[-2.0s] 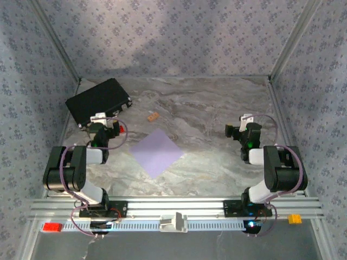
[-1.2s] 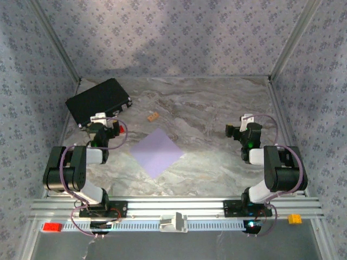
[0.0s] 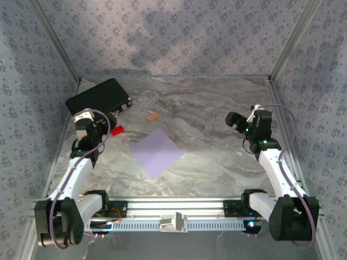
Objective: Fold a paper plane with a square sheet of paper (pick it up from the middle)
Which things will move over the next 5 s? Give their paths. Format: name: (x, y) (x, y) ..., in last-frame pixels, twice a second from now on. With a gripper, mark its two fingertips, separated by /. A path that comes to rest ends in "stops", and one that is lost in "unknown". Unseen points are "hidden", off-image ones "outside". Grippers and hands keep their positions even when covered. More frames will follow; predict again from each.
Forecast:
purple square paper sheet: (157, 153) (157, 153) (159, 153) (169, 152) (174, 152) (174, 152) (173, 152) stops
robot's left gripper: (96, 125)/(110, 116) (143, 143)/(154, 138) (147, 152)/(159, 148) (160, 148)/(172, 149) (161, 141)/(173, 144) (161, 149)/(174, 147) (160, 151)/(172, 151) (157, 149)/(169, 151) (157, 144)/(171, 143) (158, 148)/(175, 146) (160, 149)/(178, 148)
robot's right gripper: (230, 115)/(246, 123) (214, 133)/(227, 141) (210, 137)/(223, 146) (211, 139)/(225, 148) (212, 143)/(227, 153) (211, 144)/(225, 153) (211, 145)/(225, 155) (209, 144)/(224, 153) stops

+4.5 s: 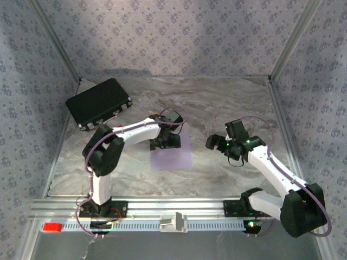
purple square paper sheet: (171, 151) (171, 151) (171, 151) (171, 151) (171, 151) (172, 151) (177, 147) (185, 142) (189, 143) (189, 149) (187, 152)
robot's left gripper: (158, 148)/(175, 147) (160, 148)/(178, 148) (160, 149)/(178, 149) (160, 150)/(178, 150) (161, 150)/(178, 149) (165, 149)/(178, 149) (171, 144)/(178, 145) (179, 142)/(185, 139) (186, 144)/(191, 141) (184, 149)/(189, 145) (177, 152)/(186, 148)
robot's right gripper: (209, 145)/(226, 152) (209, 144)/(226, 152) (209, 144)/(226, 152) (210, 145)/(226, 153) (210, 145)/(227, 153) (212, 146)/(229, 154) (217, 143)/(234, 152) (221, 142)/(236, 152) (216, 141)/(230, 151) (212, 142)/(226, 152) (210, 144)/(223, 154)

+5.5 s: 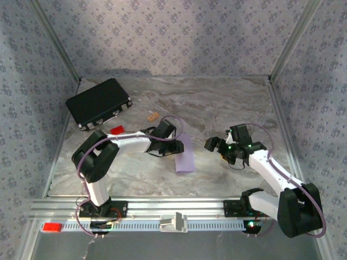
robot's right gripper: (206, 147)/(220, 156) (202, 149)/(214, 156) (198, 152)/(203, 155) (200, 150)/(205, 153) (202, 149)/(207, 151) (203, 149)/(207, 151) (203, 149)/(207, 151) (201, 149)/(204, 151) (194, 151)/(194, 151) (196, 150)/(196, 150) (204, 149)/(204, 149)

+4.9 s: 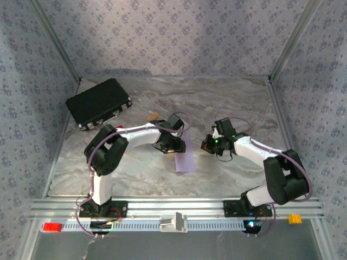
robot's left gripper: (173, 153)/(182, 152) (173, 153)/(182, 152) (173, 153)/(182, 152) (173, 153)/(182, 152) (173, 153)/(183, 153) (173, 153)/(183, 153) (173, 153)/(183, 153) (173, 153)/(183, 152) (179, 144)/(185, 143) (187, 148)/(187, 148) (182, 152)/(182, 152)
robot's right gripper: (202, 148)/(202, 148) (198, 149)/(198, 149) (189, 151)/(189, 151) (207, 146)/(207, 146) (207, 149)/(207, 149) (193, 150)/(193, 150) (188, 152)/(188, 152) (189, 154)/(189, 154) (193, 153)/(193, 153) stops

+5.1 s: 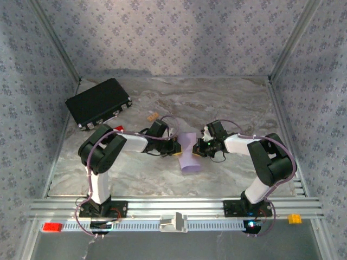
robot's left gripper: (182, 152)/(182, 152) (183, 146)/(183, 146) (182, 147)/(182, 147) (183, 141)/(183, 141) (180, 140)/(180, 140) (178, 135)/(178, 135) (177, 130)/(177, 130) (185, 153)/(185, 153) (185, 153)/(185, 153) (181, 157)/(181, 157) (183, 157)/(184, 157)

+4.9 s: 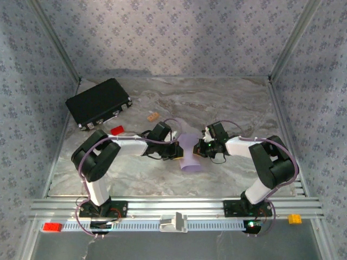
robot's left gripper: (183, 156)/(184, 156) (180, 162)/(180, 162) (183, 161)/(183, 160) (180, 167)/(181, 167) (184, 162)/(184, 162) (181, 169)/(182, 169) (180, 172)/(181, 172) (184, 142)/(184, 142) (186, 137)/(187, 136) stops
robot's right gripper: (194, 153)/(194, 153) (194, 153)/(194, 153) (194, 153)/(194, 153) (194, 153)/(194, 153) (194, 153)/(194, 153) (194, 153)/(194, 153) (196, 153)/(196, 153) (197, 154)/(197, 154) (200, 158)/(202, 159) (198, 167)/(203, 170) (199, 168)/(203, 170)

